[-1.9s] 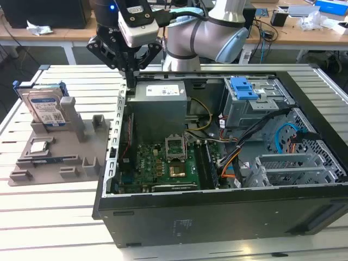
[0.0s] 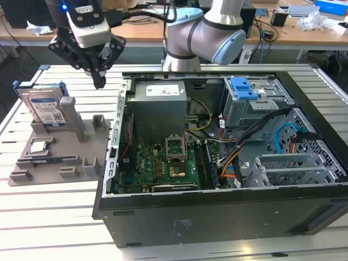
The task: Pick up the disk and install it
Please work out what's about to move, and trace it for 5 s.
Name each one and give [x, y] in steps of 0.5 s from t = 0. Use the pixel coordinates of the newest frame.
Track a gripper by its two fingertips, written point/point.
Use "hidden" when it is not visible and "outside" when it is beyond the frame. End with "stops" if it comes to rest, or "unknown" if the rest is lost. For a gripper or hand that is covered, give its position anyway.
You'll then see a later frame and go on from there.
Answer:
robot gripper: [97, 88]/[102, 88] [84, 89]/[89, 88] [61, 89]/[66, 88] [46, 89]/[51, 88] [35, 89]/[41, 88] [27, 89]/[32, 88] [19, 89]/[24, 88] [13, 89]/[18, 88] stops

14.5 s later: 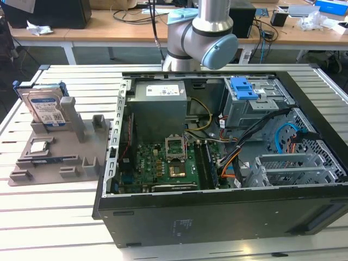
robot gripper: [10, 90]/[17, 80] [13, 90]/[20, 80] [16, 89]/[23, 79] [19, 88]/[26, 78] [22, 87]/[28, 78] [24, 89]/[31, 79] [26, 91]/[32, 82] [27, 94]/[34, 84] [29, 97]/[36, 87] [31, 100]/[38, 90] [32, 102]/[39, 93]

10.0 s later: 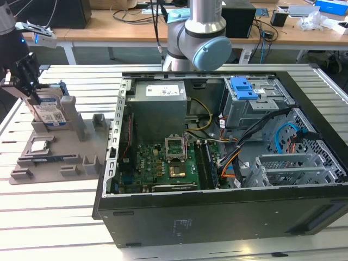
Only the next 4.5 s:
hard drive in blue caddy: [46, 104] [46, 104] [46, 104] [46, 104] [46, 104] [45, 103] [45, 102] [44, 101] [43, 99] [42, 96]
robot gripper: [35, 104]/[39, 98] [35, 104]/[39, 98] [35, 104]/[39, 98] [35, 105]/[39, 98] [35, 105]/[39, 98] [35, 103]/[38, 97] [34, 102]/[38, 96] [33, 101]/[37, 95] [33, 99]/[36, 93] [31, 96]/[35, 90]

